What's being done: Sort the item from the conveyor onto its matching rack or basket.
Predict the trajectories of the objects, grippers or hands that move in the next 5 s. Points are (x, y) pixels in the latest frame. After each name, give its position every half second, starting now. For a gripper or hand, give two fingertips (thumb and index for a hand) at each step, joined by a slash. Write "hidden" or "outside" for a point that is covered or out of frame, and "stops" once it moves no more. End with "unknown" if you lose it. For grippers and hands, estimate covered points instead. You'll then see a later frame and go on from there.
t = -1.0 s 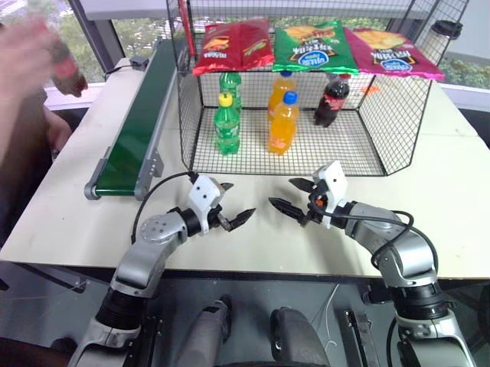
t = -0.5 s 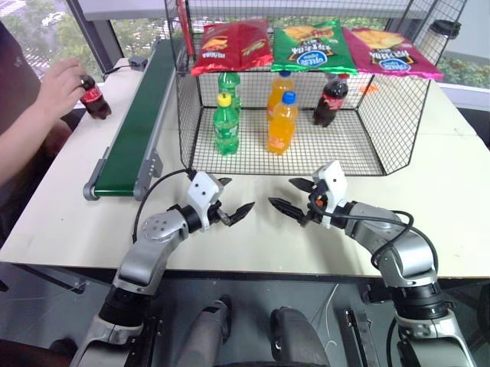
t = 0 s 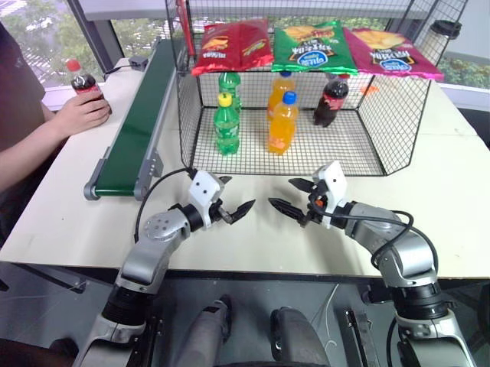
cola bottle with red cap: (90, 91) (83, 69) (143, 43) (151, 50) (144, 66) (133, 87) (120, 112) (128, 117) (135, 123) (187, 137) (248, 162)
left gripper: (232, 177)/(256, 200) (233, 172)/(256, 194) (228, 174)/(251, 196) (188, 166)/(216, 181) (122, 151)/(159, 156) (105, 147)/(143, 149) (106, 147)/(144, 148) (124, 142)/(158, 147) (142, 137)/(173, 146) (195, 153)/(217, 165) (253, 175)/(267, 190)
right gripper: (268, 199)/(288, 180) (268, 200)/(288, 180) (267, 200)/(287, 180) (263, 195)/(282, 174) (256, 188)/(274, 164) (254, 185)/(272, 161) (254, 184)/(273, 160) (256, 183)/(275, 159) (257, 181)/(277, 157) (262, 168)/(283, 146) (264, 158)/(286, 139)
human hand (person's right) on the left: (86, 95)/(103, 93) (80, 66)/(97, 64) (136, 42)/(156, 40) outside outside outside outside outside outside outside outside
human hand (person's left) on the right: outside (57, 150)/(64, 145) (54, 154)/(61, 150) (64, 141)/(71, 137) (80, 120)/(86, 116) (80, 119)/(87, 114) (78, 124)/(84, 117) (79, 123)/(85, 116) (80, 121)/(86, 114) (79, 123)/(85, 115) (76, 124)/(82, 117)

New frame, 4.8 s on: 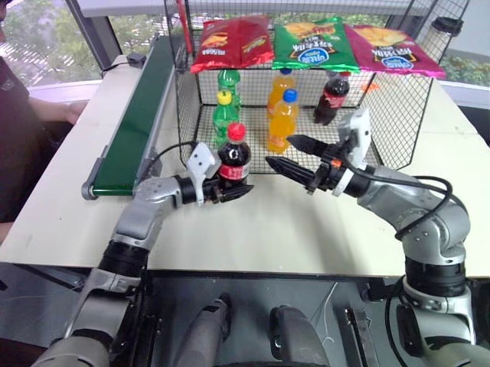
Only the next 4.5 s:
cola bottle with red cap: (234, 159) (269, 167) (276, 167) (283, 166) (309, 143) (337, 126) (343, 125) (339, 127) stops
left gripper: (239, 171)/(254, 186) (274, 180)/(286, 196) (279, 183)/(292, 198) (269, 178)/(284, 202) (252, 166)/(271, 195) (239, 146)/(266, 168) (242, 146)/(271, 166) (243, 147)/(271, 167) (240, 150)/(267, 170) (237, 157)/(263, 177)
right gripper: (265, 158)/(286, 138) (263, 160)/(286, 140) (266, 148)/(282, 135) (275, 142)/(289, 132) (304, 117)/(317, 107) (337, 100)/(354, 93) (344, 99)/(361, 93) (334, 101)/(364, 93) (333, 126)/(363, 114) (317, 161)/(346, 147)

